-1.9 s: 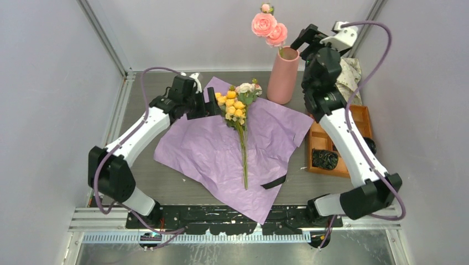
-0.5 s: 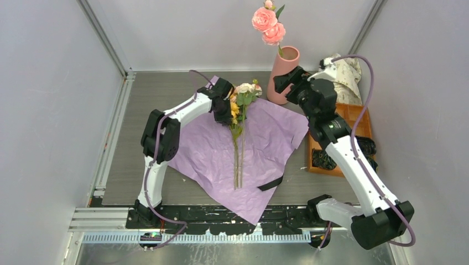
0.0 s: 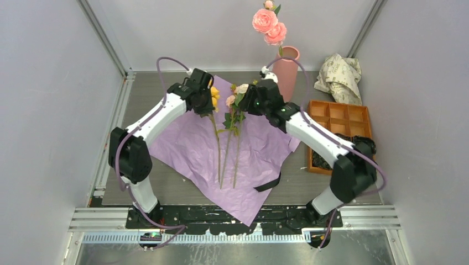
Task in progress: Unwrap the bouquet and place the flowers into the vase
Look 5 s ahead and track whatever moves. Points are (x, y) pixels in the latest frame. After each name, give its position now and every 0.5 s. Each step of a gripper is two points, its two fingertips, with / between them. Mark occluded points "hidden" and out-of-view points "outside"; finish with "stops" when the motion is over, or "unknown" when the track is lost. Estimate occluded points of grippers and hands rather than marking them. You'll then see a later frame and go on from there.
yellow flower stem: (216, 130) (206, 135) stops
white flower stem: (240, 123) (240, 124) (238, 113) (237, 102) (241, 85) (271, 37) hidden hidden hidden (295, 31) (296, 32)
robot's left gripper: (211, 112)/(212, 112) (202, 127)/(203, 127) (200, 126)/(209, 125) (193, 118)/(203, 117) (186, 116)/(197, 114) (188, 119)/(198, 118) (189, 118)/(199, 116) (189, 118)/(199, 117) (190, 119)/(200, 118) (192, 119)/(202, 118) (197, 121)/(206, 119)
robot's right gripper: (240, 104)/(248, 106) (234, 110)/(243, 111) (238, 113)/(244, 114) (242, 112)/(242, 112) (231, 82)/(232, 81) (275, 21)/(276, 21) outside outside outside (289, 32)/(296, 33) (291, 30)/(312, 36)

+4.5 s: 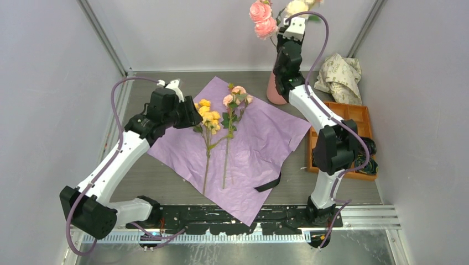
peach flower stem: (232, 127) (232, 127) (232, 127) (232, 126) (232, 125) (232, 122) (230, 115) (225, 120) (214, 129) (210, 135) (212, 137)
small cream bud sprig: (233, 124) (233, 124) (233, 124) (233, 124) (233, 124) (233, 122) (232, 125) (229, 126) (225, 130) (222, 133) (224, 127)
robot's left gripper: (192, 120)/(202, 118) (197, 121)/(207, 119) (205, 122)/(214, 120) (222, 115)/(230, 114) (226, 116)/(231, 115) (231, 115)/(232, 115) (228, 106)/(229, 106) (223, 111)/(223, 111) (210, 119)/(210, 119) (208, 127)/(208, 127) (207, 128)/(208, 128)
robot's right gripper: (288, 32)/(297, 34) (291, 30)/(313, 35) (303, 30)/(326, 38) (279, 69)/(293, 72) (263, 103)/(276, 105) (253, 115)/(266, 116) (243, 117)/(256, 119) (236, 119)/(247, 120) (229, 119)/(237, 120) (218, 136)/(224, 136) (221, 137)/(227, 137)

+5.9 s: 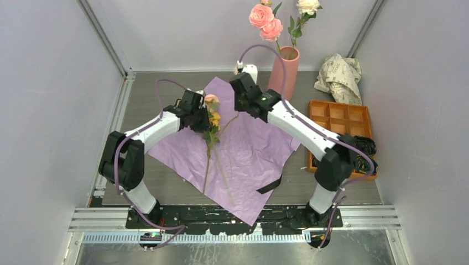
small cream bud sprig: (232, 110) (258, 59) (275, 37) (291, 25) (300, 21) (298, 29) (296, 36) (296, 42) (296, 45) (295, 48) (295, 49)
robot's right gripper: (240, 103)/(240, 103) (264, 53)/(264, 53) outside outside outside outside (315, 9)/(315, 9) (308, 26)/(308, 26) (295, 42)/(303, 46) (296, 27)/(316, 37) (316, 16)/(338, 28)

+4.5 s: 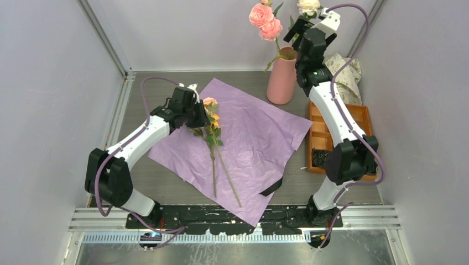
peach flower stem: (218, 143) (218, 143) (218, 143) (218, 143) (218, 142) (218, 140) (218, 130) (244, 84) (291, 38) (301, 26) (307, 22)
robot's left gripper: (207, 124)/(210, 123) (204, 123)/(208, 122) (170, 102)/(177, 100) (155, 110)/(164, 108) (159, 114)/(168, 112) (160, 115)/(170, 113) (162, 116)/(171, 114) (170, 116)/(179, 114) (177, 118)/(185, 116) (180, 118)/(188, 117) (183, 119)/(190, 117)
robot's right gripper: (295, 28)/(315, 38) (315, 16)/(337, 28) (240, 47)/(262, 47) (209, 112)/(222, 109) (205, 129)/(214, 126) (211, 128)/(212, 128) (212, 114)/(213, 113) (236, 71)/(238, 70) outside outside (311, 10)/(313, 11)

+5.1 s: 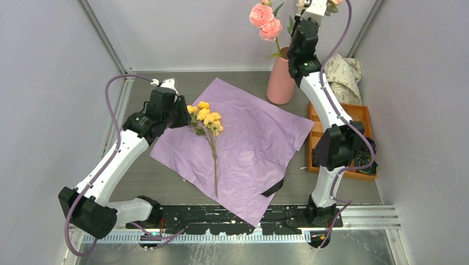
yellow flower stem: (209, 137) (209, 137) (209, 137) (209, 137) (209, 137) (210, 134) (212, 129) (210, 118) stops
peach flower stem: (308, 24) (308, 32) stops
black ribbon: (273, 188) (273, 188) (273, 188) (273, 188) (273, 188) (274, 189) (275, 191) (281, 195) stops
robot's left gripper: (183, 119)/(190, 117) (184, 118)/(191, 117) (188, 119)/(195, 118) (196, 125)/(202, 124) (205, 133)/(211, 132) (210, 133)/(211, 133) (211, 116)/(211, 116) (210, 108)/(210, 108) (211, 109)/(212, 109) stops
robot's right gripper: (307, 19)/(309, 19) (300, 34)/(302, 34) (290, 40)/(310, 45) (306, 31)/(330, 39) (303, 51)/(325, 60) (277, 64)/(295, 71) (249, 79)/(264, 85) (232, 89)/(242, 96) (212, 106)/(218, 113) (207, 104)/(210, 108) (201, 109)/(201, 110)

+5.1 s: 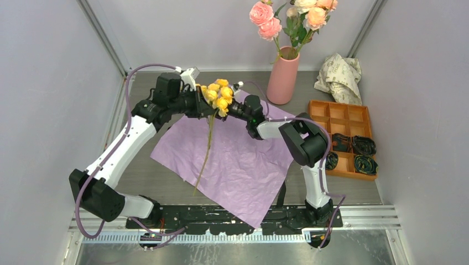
yellow flower stem: (212, 119) (212, 118) (220, 105) (245, 76) (290, 49) (293, 27) (281, 13) (291, 11) (291, 16) (288, 24) (287, 29)
robot's left gripper: (213, 111)/(214, 111) (209, 110)/(211, 110) (194, 108)/(200, 108) (190, 114)/(200, 115) (190, 116)/(200, 116) (190, 116)/(200, 116) (192, 118)/(202, 118) stops
robot's right gripper: (201, 108)/(201, 109) (202, 108)/(202, 108) (211, 102)/(211, 102) (246, 60)/(246, 60) (290, 35)/(290, 35) outside outside outside outside (303, 3)/(303, 3) (304, 13)/(304, 13)

